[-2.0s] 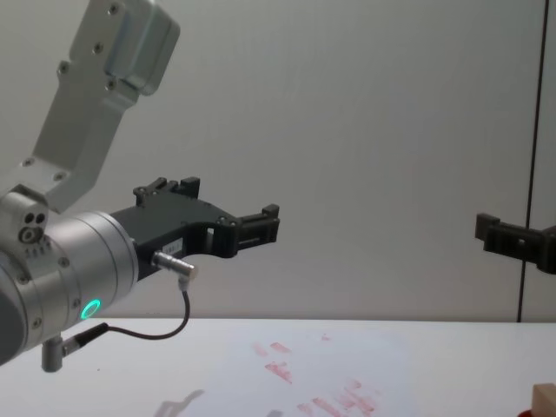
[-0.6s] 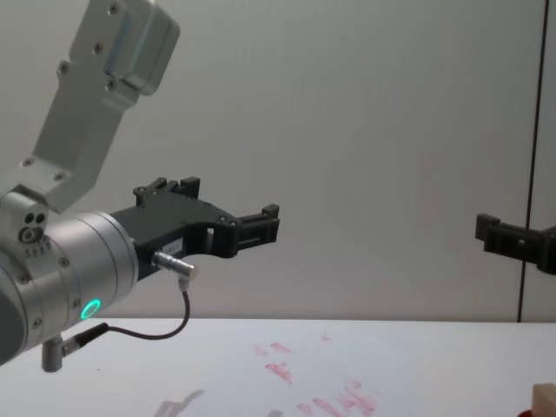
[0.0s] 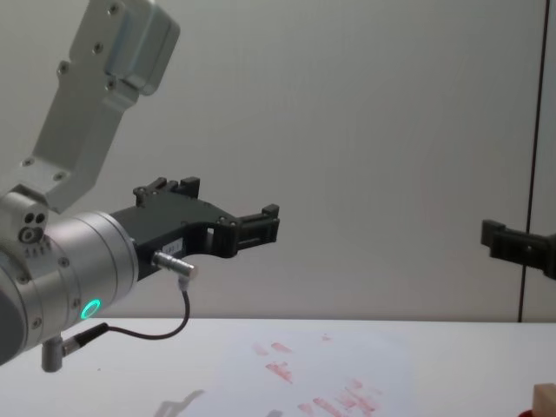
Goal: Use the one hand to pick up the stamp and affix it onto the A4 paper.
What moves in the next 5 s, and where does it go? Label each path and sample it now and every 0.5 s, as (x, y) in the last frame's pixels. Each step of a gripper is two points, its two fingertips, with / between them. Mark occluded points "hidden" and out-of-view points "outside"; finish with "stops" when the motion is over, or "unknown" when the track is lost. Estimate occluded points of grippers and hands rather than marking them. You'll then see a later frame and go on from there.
wooden stamp: (548, 405) (548, 405) (548, 405) (548, 405) (548, 405) (548, 405) (548, 402) (546, 391) (544, 379) (513, 331) (427, 300)
right gripper: (488, 231)/(554, 206) (540, 281)/(554, 254) (539, 336)/(554, 304) (530, 375)/(554, 340) (522, 408)/(554, 371) (521, 415)/(554, 385) (529, 415)/(554, 393) (531, 403)/(554, 384) (533, 391)/(554, 375) (498, 342)/(523, 328) (415, 308)/(441, 297)

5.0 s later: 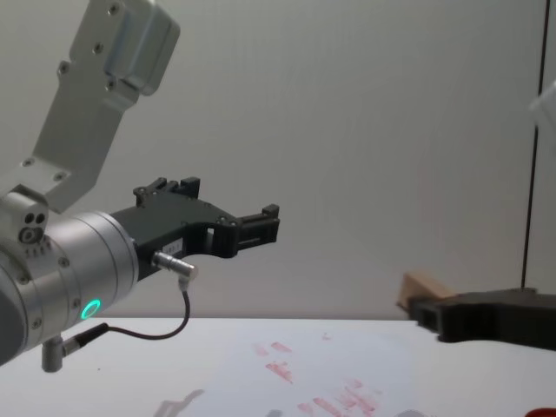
wooden stamp: (427, 300) (339, 338) (307, 396) hidden hidden (301, 375) (341, 293) (446, 262) (532, 272) (552, 309) (553, 334)
right gripper: (415, 308)/(441, 297) (329, 351)/(355, 336) (297, 411)/(324, 394) outside outside (291, 392)/(317, 374) (330, 303)/(355, 291) (434, 272)/(459, 263) (525, 288)/(541, 277) outside outside

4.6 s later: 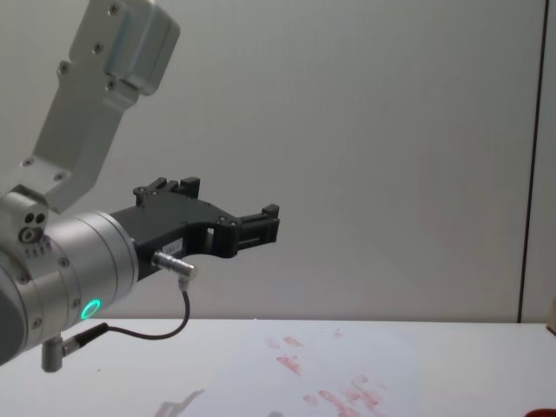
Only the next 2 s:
wooden stamp: (553, 317) (553, 338) (553, 360) hidden hidden
right gripper: outside outside (554, 378)/(554, 363) (554, 387)/(554, 361) (552, 394)/(554, 359)

